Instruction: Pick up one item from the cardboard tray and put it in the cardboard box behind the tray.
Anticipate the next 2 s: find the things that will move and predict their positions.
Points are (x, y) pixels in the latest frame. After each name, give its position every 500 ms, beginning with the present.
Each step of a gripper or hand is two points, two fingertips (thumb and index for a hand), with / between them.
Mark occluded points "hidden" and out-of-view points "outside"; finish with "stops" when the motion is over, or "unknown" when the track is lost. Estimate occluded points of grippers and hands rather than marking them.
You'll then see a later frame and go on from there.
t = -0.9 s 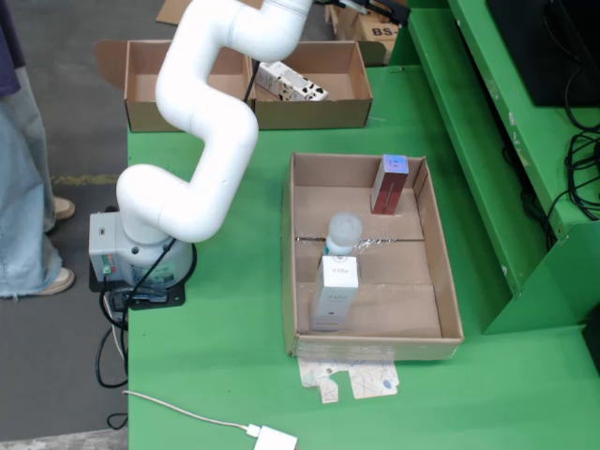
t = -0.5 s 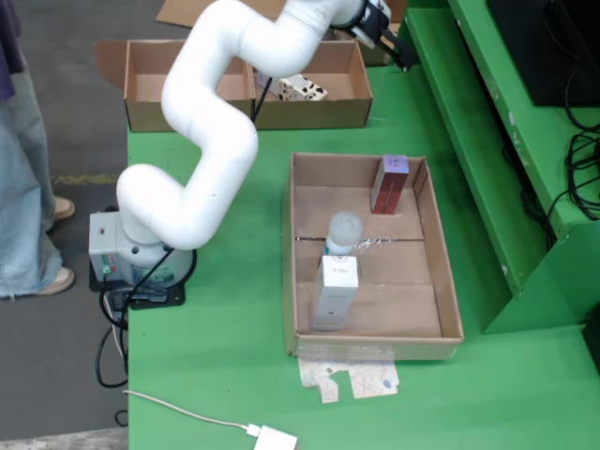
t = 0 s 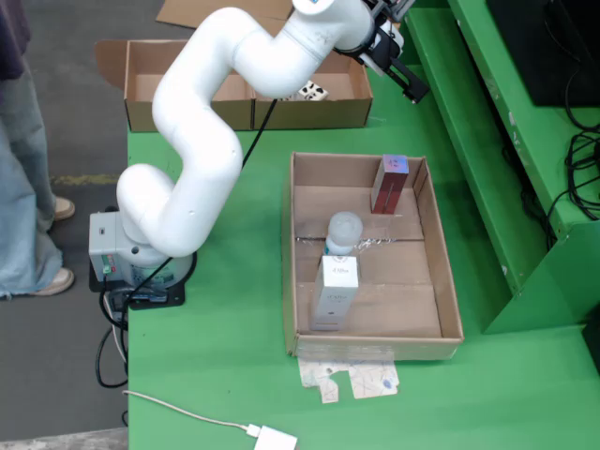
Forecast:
dark smartphone: hidden hidden hidden (28, 250) (88, 341)
black robot gripper: (413, 102)/(424, 95) (410, 141)/(423, 136) (383, 176)/(402, 172) (357, 187)/(378, 183) (351, 210)/(366, 208)
human hand on the left: outside outside outside (34, 222)/(40, 227) (108, 302)/(97, 319)

